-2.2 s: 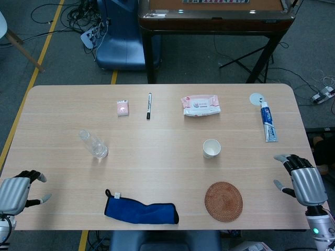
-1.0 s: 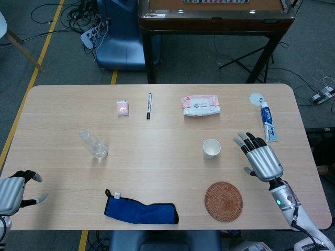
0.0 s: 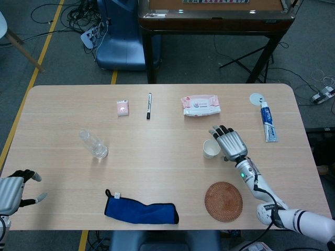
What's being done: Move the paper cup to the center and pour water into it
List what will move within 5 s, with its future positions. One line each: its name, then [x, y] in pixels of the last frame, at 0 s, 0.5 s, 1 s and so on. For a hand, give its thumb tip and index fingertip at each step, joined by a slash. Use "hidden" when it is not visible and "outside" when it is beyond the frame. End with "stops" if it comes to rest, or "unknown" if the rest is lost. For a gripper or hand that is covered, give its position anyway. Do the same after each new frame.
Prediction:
white paper cup: [211, 149] [211, 150] [210, 152] [196, 149] [175, 148] [160, 150] [154, 151] stops
left robot hand: [47, 193]/[41, 180] [46, 193]/[41, 180] [46, 193]/[40, 180] [46, 193]/[40, 180] [44, 192]/[38, 179] [43, 192]/[37, 179] [43, 192]/[37, 179] [45, 193]/[39, 180] [51, 195]/[46, 181] [51, 194]/[46, 181] [57, 189]/[51, 169]
right robot hand: [221, 157]/[209, 131] [216, 159]/[205, 136] [213, 160]/[203, 142] [199, 157]/[189, 139] [178, 156]/[167, 138] [162, 158]/[150, 141] [157, 159]/[142, 141] [162, 156]/[142, 133] [190, 148]/[172, 119] [238, 157]/[228, 124] [262, 169]/[257, 136]

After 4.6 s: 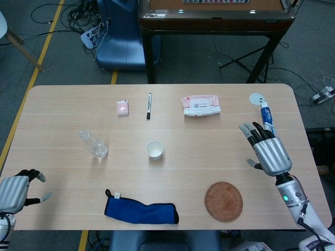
clear plastic bottle: [94, 145] [94, 145] [94, 145] [94, 145] [95, 145] [97, 145] [98, 144] [99, 145] [101, 146] [104, 146] [112, 145]
left robot hand: [51, 193]/[45, 181] [58, 187]/[53, 166] [69, 177]/[62, 148] [84, 165]/[75, 132] [95, 159]/[85, 129] [103, 156]/[91, 128] [107, 153]/[96, 130] [109, 150]/[98, 133] [112, 148]/[100, 136] [115, 148]/[103, 135] [121, 150]/[114, 134]
right robot hand: [248, 160]/[239, 126] [265, 171]/[261, 139] [276, 179]/[276, 148] [278, 180]/[278, 148] [279, 179]/[280, 148] [280, 179]/[281, 147] [282, 179]/[282, 147] [283, 179]/[285, 146] [284, 179]/[286, 146] [284, 179]/[286, 147] [284, 181]/[286, 149]

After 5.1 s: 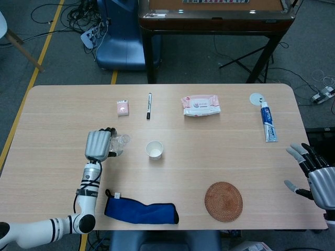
left robot hand: [122, 151]/[116, 134] [121, 152]/[119, 133] [117, 152]/[122, 132] [114, 151]/[123, 131] [111, 150]/[122, 130] [110, 150]/[123, 131] [110, 150]/[124, 131] [110, 149]/[124, 131] [110, 149]/[124, 131] [111, 149]/[125, 131] [113, 151]/[126, 132]

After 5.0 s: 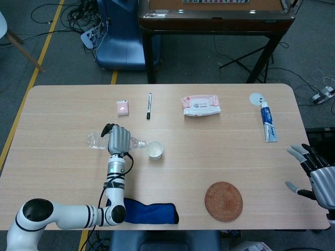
clear plastic bottle: [115, 142] [118, 145] [120, 144] [114, 140] [104, 139] [100, 142] [100, 145] [101, 147] stops
left robot hand: [113, 151]/[126, 132] [116, 153]/[128, 135] [119, 152]/[124, 133] [118, 147]/[114, 131] [113, 143]/[102, 130] [110, 144]/[97, 131] [111, 145]/[98, 134] [112, 148]/[99, 136] [113, 150]/[100, 136] [112, 153]/[97, 132] [111, 155]/[95, 131]

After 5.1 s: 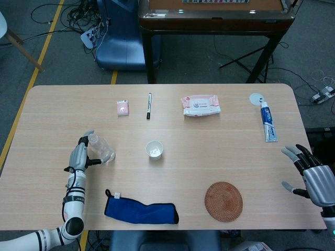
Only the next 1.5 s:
left robot hand: [110, 155]/[94, 131] [88, 162]/[78, 136] [79, 181]/[75, 163] [72, 195]/[69, 181]

